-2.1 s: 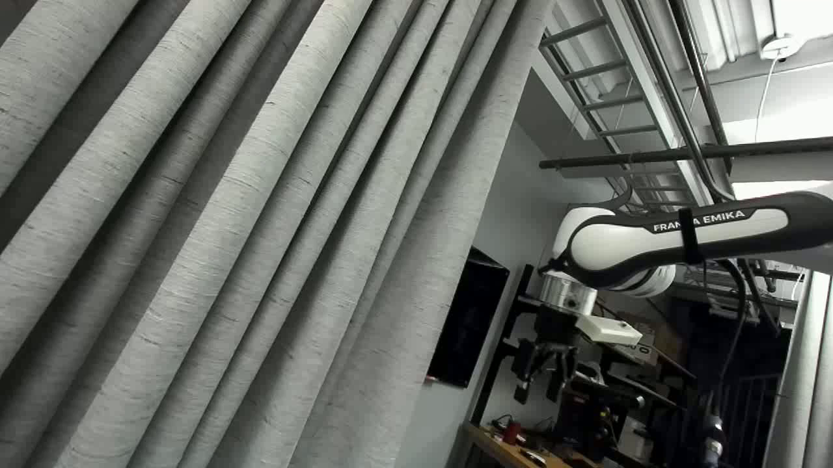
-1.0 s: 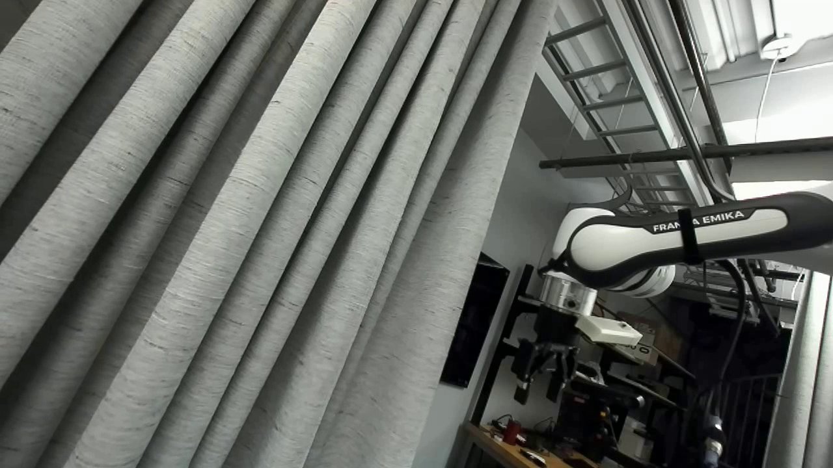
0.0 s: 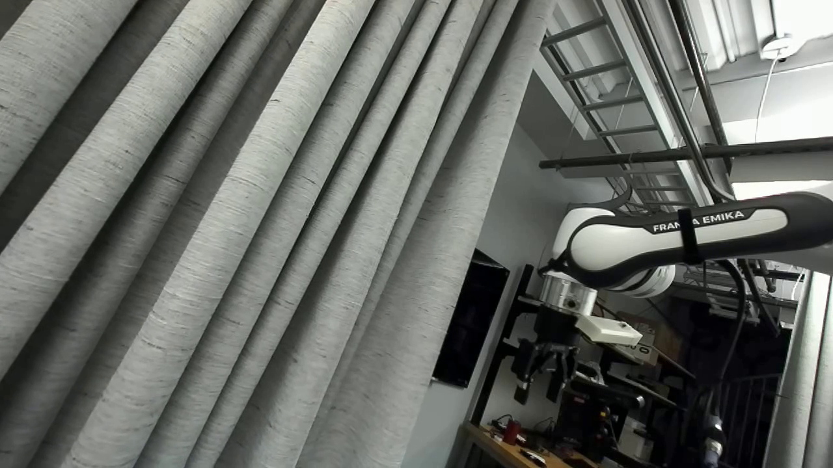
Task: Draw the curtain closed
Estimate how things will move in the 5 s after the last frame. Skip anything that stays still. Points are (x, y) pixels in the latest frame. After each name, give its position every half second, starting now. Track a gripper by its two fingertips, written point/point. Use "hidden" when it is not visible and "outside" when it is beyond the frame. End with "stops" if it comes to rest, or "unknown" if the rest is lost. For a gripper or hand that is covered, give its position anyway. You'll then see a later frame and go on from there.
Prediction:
gripper: (551, 398)/(522, 400) (551, 398)/(522, 400) (547, 397)/(518, 398) (510, 374)/(484, 365) (486, 341)/(463, 327) (486, 343)/(463, 329) (476, 327)/(457, 321) (447, 295)/(435, 292) (444, 295)/(440, 294) (442, 294)/(439, 291) (440, 252)/(432, 243)

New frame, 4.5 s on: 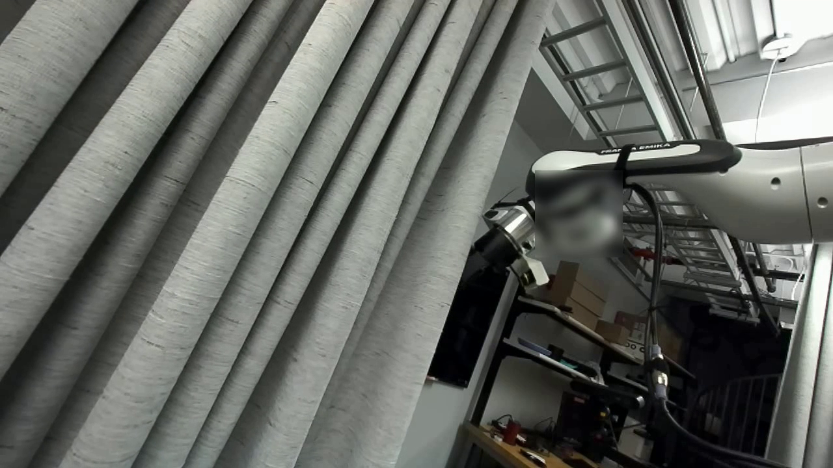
grey curtain: (245, 224) (245, 224) (245, 224) (245, 224) (245, 224) (252, 224) (265, 224) (282, 225) (301, 228) (310, 230) (311, 230)
gripper: (443, 296)/(440, 294) (440, 255)/(432, 246) (451, 215)/(438, 203) (449, 205)/(434, 194) (439, 206)/(431, 202) (459, 228)/(459, 228) (503, 245)/(502, 245) (546, 275)/(545, 275) (581, 290)/(581, 290) (615, 305)/(614, 305) (637, 310)/(637, 310)

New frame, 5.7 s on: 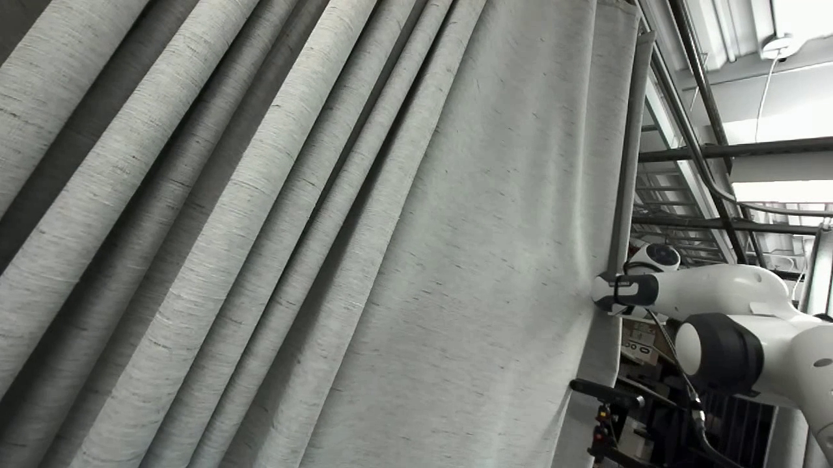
grey curtain: (312, 230) (298, 226) (288, 223) (284, 222) (287, 223) (290, 224) (286, 223) (277, 222) stops
gripper: (610, 307)/(610, 307) (572, 299)/(572, 299) (550, 293)/(549, 293) (541, 290)/(541, 290) (529, 351)/(514, 345) (538, 369)/(512, 358) (534, 355)/(508, 346) (523, 336)/(500, 332) (505, 334)/(485, 332) (497, 327)/(480, 326) (491, 322)/(473, 319)

